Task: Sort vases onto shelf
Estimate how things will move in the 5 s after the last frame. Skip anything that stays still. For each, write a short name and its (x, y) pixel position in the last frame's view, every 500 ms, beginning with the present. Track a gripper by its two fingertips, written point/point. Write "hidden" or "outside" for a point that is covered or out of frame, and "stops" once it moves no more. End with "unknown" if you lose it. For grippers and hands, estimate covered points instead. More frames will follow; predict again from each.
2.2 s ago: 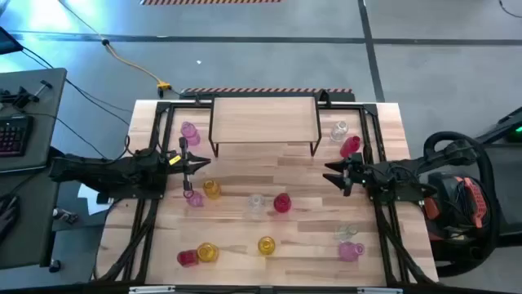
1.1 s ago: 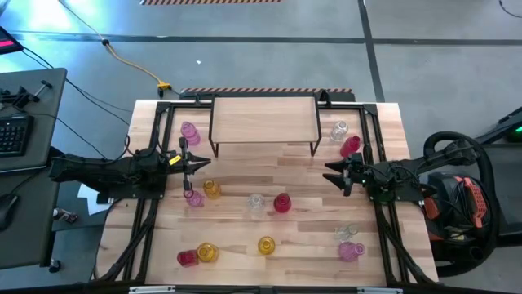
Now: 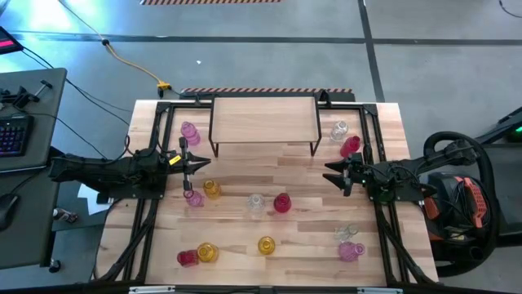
robot's left gripper: (211, 161)/(211, 162) (211, 161)/(211, 162) (211, 161)/(211, 162) (210, 154)/(210, 154) (202, 136)/(202, 137) (203, 135)/(203, 136) (220, 139)/(220, 140) (240, 156)/(241, 157) (252, 171)/(252, 173) (255, 184)/(254, 189) (252, 195)/(251, 201)

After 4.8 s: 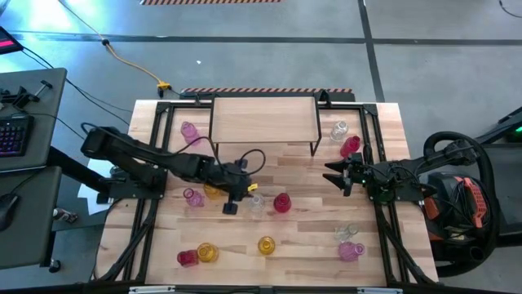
robot's left gripper: (254, 192)/(253, 197) (253, 195)/(251, 202) (256, 195)/(253, 205) (257, 196)/(255, 207) (258, 196)/(256, 207) (259, 198)/(257, 208) (260, 197)/(258, 208) (261, 199)/(259, 208) (260, 202)/(259, 207) (259, 201)/(257, 206) (259, 197)/(257, 202)

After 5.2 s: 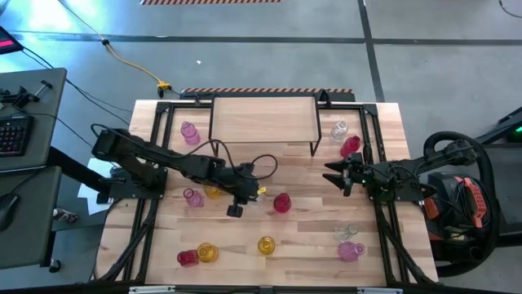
clear glass vase: (254, 197) (244, 167) (235, 137) (228, 112) (226, 102) stops
robot's left gripper: (257, 194)/(256, 199) (242, 168)/(241, 174) (235, 135)/(236, 140) (230, 102)/(232, 107) (226, 94)/(228, 99) (225, 95)/(228, 99) (225, 95)/(228, 99) (225, 94)/(228, 98) (224, 93)/(228, 98) (224, 92)/(227, 98) (222, 87)/(226, 93)

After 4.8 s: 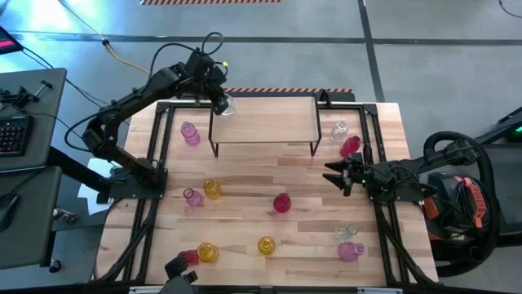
robot's left gripper: (223, 91)/(227, 96) (217, 92)/(221, 98) (222, 110)/(223, 117) (223, 137)/(222, 145) (231, 155)/(227, 163) (239, 152)/(234, 160) (248, 152)/(245, 160) stops
robot's right gripper: (322, 174)/(324, 165) (322, 175)/(324, 165) (322, 174)/(324, 165) (322, 174)/(324, 165) (323, 172)/(324, 164) (324, 167)/(324, 165) (330, 154)/(328, 154) (331, 146)/(331, 141) (334, 140)/(342, 133) (364, 132)/(377, 132) (358, 145)/(373, 146)

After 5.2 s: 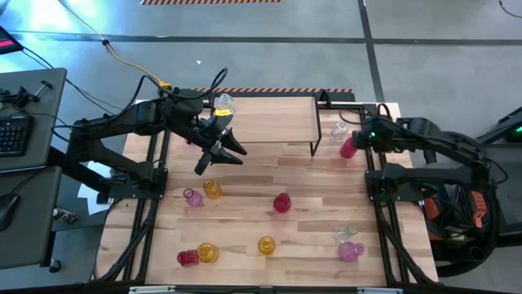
robot's right gripper: (357, 142)/(371, 144) (356, 139)/(370, 140) (356, 136)/(370, 136) (356, 133)/(370, 133) (358, 135)/(372, 135) (360, 143)/(373, 143) (350, 143)/(362, 144) (346, 141)/(359, 142) (348, 141)/(357, 142) (350, 141)/(355, 141) (355, 135)/(360, 136)

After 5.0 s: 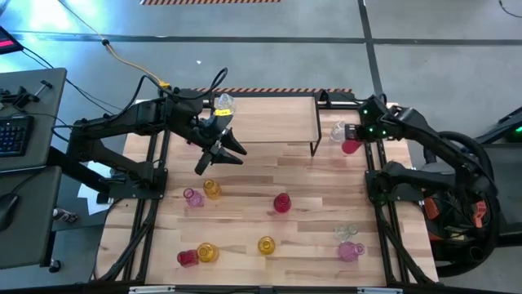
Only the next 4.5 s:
red glass vase: (353, 143) (349, 129) (332, 109) (314, 98) (304, 100) stops
robot's right gripper: (355, 135)/(360, 136) (355, 122)/(360, 122) (341, 100)/(346, 99) (315, 87)/(320, 86) (303, 95)/(307, 92) (304, 91)/(309, 88) (299, 94)/(303, 92) stops

